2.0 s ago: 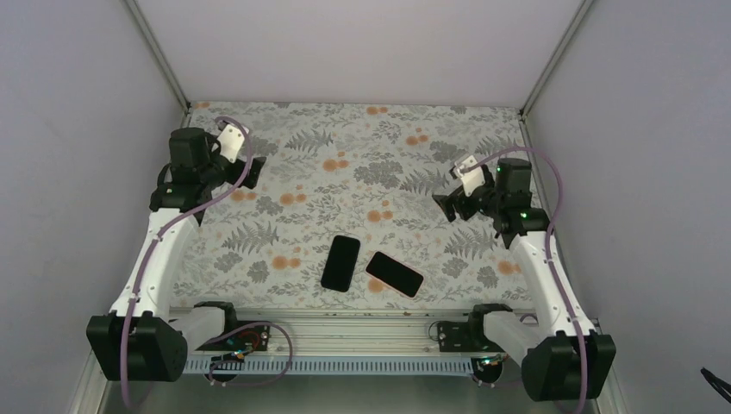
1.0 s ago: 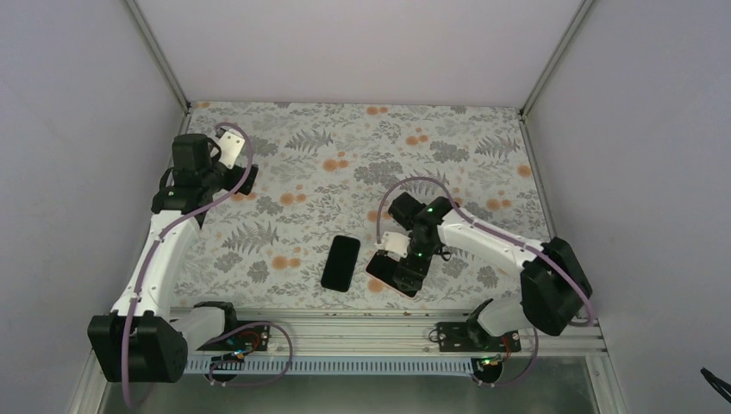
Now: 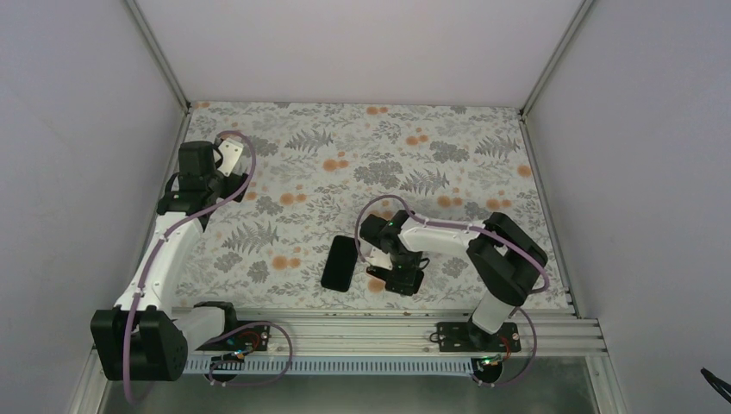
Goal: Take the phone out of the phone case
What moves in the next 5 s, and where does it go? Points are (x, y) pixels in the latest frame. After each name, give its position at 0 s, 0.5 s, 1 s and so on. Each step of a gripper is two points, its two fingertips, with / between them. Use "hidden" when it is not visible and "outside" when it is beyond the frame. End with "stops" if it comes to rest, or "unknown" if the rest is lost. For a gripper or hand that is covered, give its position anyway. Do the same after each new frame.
dark phone with blue edge: (395, 276) (393, 273) (348, 210) (344, 204) (340, 202) (332, 200) (328, 198) (329, 199) (331, 211) (333, 217) (335, 216)
pink phone case: (395, 276) (393, 273) (348, 210) (344, 204) (340, 202) (332, 200) (328, 198) (329, 199) (331, 211) (333, 217) (335, 216)
robot's left gripper: (205, 159)/(242, 175) (251, 155)/(278, 177) (310, 195)/(324, 208) (303, 193)/(318, 203) (290, 178)/(303, 185) (302, 182)/(312, 189) (313, 187)/(315, 188) (317, 190)/(317, 191) (319, 204)/(319, 207) stops
robot's right gripper: (405, 294)/(413, 263) (404, 286)/(409, 262) (356, 224)/(365, 198) (347, 214)/(356, 188) (347, 218)/(356, 192) (337, 213)/(345, 187) (332, 212)/(340, 187) (339, 218)/(350, 182) (373, 221)/(378, 188) (372, 230)/(372, 199) (368, 224)/(370, 195)

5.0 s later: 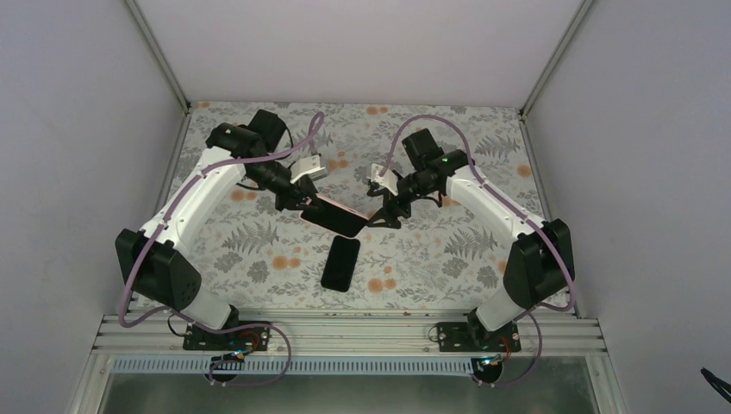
robot's right gripper: (368, 224)/(370, 195) (370, 217)/(370, 190) (375, 208)/(376, 182) (385, 206)/(387, 180) (375, 228)/(374, 201) (374, 227)/(372, 200) (375, 230)/(373, 204) (373, 229)/(372, 204) (366, 215)/(371, 192) (349, 230)/(346, 205) (338, 230)/(333, 222)

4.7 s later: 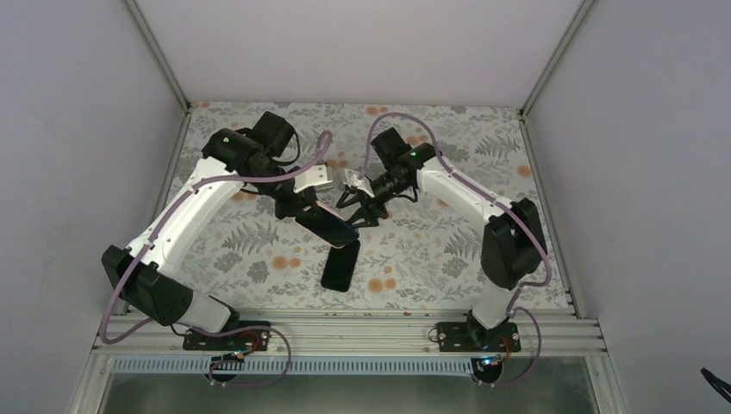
dark phone with blue edge: (327, 224) (325, 217) (331, 198) (348, 153) (359, 119) (363, 109) (363, 108) (364, 100) (361, 97) stops
pink phone case: (327, 224) (325, 217) (331, 198) (348, 153) (359, 119) (363, 109) (363, 108) (364, 100) (362, 97) stops
robot's left gripper: (320, 209)/(321, 213) (316, 205)/(317, 208) (312, 160)/(318, 184) (314, 145)/(326, 176) (353, 131)/(366, 164) (364, 124)/(378, 153) (363, 115)/(379, 141) (363, 115)/(375, 132) (354, 110)/(366, 124) (355, 112)/(363, 118) (358, 115)/(360, 117)
robot's right gripper: (343, 230)/(337, 209) (336, 228)/(335, 226) (347, 211)/(346, 210) (363, 157)/(364, 156) (372, 130)/(373, 130) (374, 122)/(375, 122) (372, 121)/(374, 121) (372, 116)/(374, 116) (365, 116)/(366, 115) stops

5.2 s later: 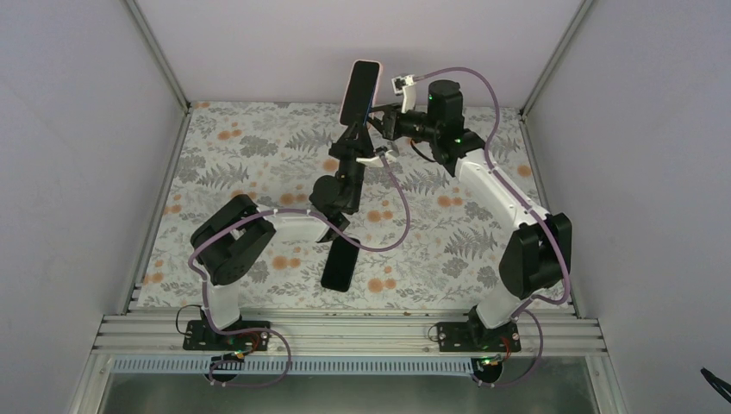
dark phone with blue edge: (360, 93) (334, 107) (288, 180) (289, 218) (299, 225) stops
pink phone case: (361, 93) (377, 104) (380, 193) (384, 223) stops
black phone in dark case: (340, 263) (340, 263) (340, 263) (340, 263) (340, 263) (340, 263) (340, 263) (344, 263) (356, 263) stops
robot's left gripper: (359, 116)/(361, 117) (331, 127)/(333, 128) (287, 193)/(287, 194) (292, 227)/(292, 229) (307, 226)/(312, 261) (243, 139)/(273, 175) (231, 148)/(263, 178) (225, 149)/(259, 177) (231, 148)/(264, 177) (236, 149)/(268, 178) (237, 151)/(269, 179)
robot's right gripper: (363, 114)/(364, 114) (387, 120)/(389, 119) (391, 203)/(392, 202) (395, 233)/(398, 231) (403, 234)/(427, 213) (359, 247)/(372, 213) (312, 273)/(316, 236) (319, 276)/(321, 240) (347, 281)/(348, 244) (347, 277)/(352, 242) (341, 282)/(343, 246)

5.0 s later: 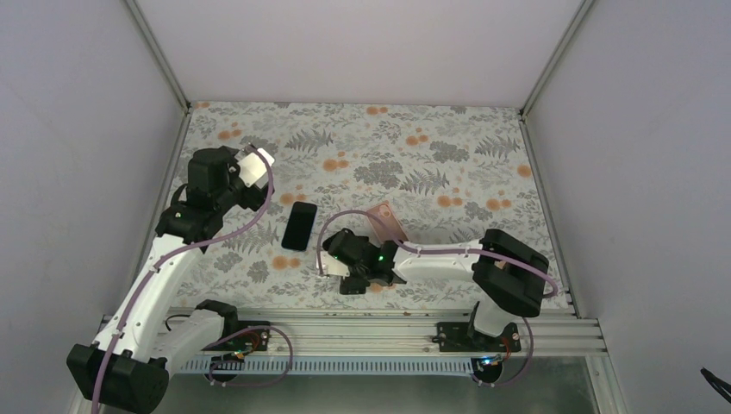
black phone in dark case: (354, 263) (351, 253) (354, 250) (353, 250) (353, 249) (353, 249) (353, 249) (354, 248) (355, 247) (357, 246) (357, 238)
robot's left gripper: (237, 151)/(269, 180) (241, 155)/(272, 183) (245, 159)/(275, 188) (254, 172)/(280, 202) (266, 179)/(288, 209) (267, 183)/(289, 213) (267, 187)/(288, 217) (265, 189)/(286, 219) (277, 182)/(296, 212) (295, 191)/(308, 217) (307, 194)/(316, 212)
robot's right gripper: (344, 281)/(345, 245) (355, 268)/(360, 233) (354, 263)/(360, 230) (351, 263)/(357, 231) (354, 266)/(361, 235) (361, 269)/(367, 239) (354, 265)/(360, 236) (360, 262)/(368, 231) (361, 261)/(367, 236) (362, 257)/(369, 232) (346, 229)/(354, 202)

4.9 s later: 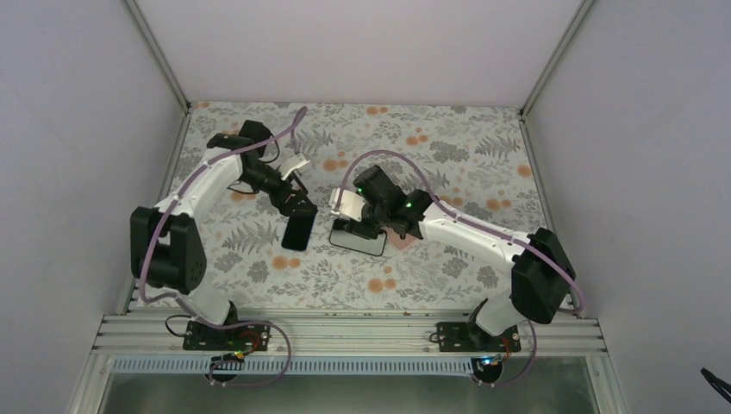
black phone in dark case: (358, 238) (356, 239) (355, 239) (356, 239) (356, 239) (357, 239) (357, 239) (347, 228) (331, 214) (322, 209) (317, 212)
robot's left gripper: (306, 193)/(316, 212) (307, 195)/(315, 214) (303, 199)/(311, 218) (302, 198)/(310, 216) (301, 199)/(309, 217) (301, 199)/(308, 217) (303, 200)/(309, 217) (308, 204)/(313, 214) (310, 201)/(316, 208) (313, 204)/(313, 205) (303, 210)/(304, 212)
robot's right gripper: (347, 226)/(353, 204) (352, 255)/(359, 221) (351, 256)/(357, 223) (350, 249)/(357, 217) (352, 253)/(358, 222) (353, 255)/(358, 226) (353, 252)/(357, 227) (340, 233)/(346, 207) (325, 224)/(331, 196) (318, 217)/(325, 188) (348, 209)/(357, 172)

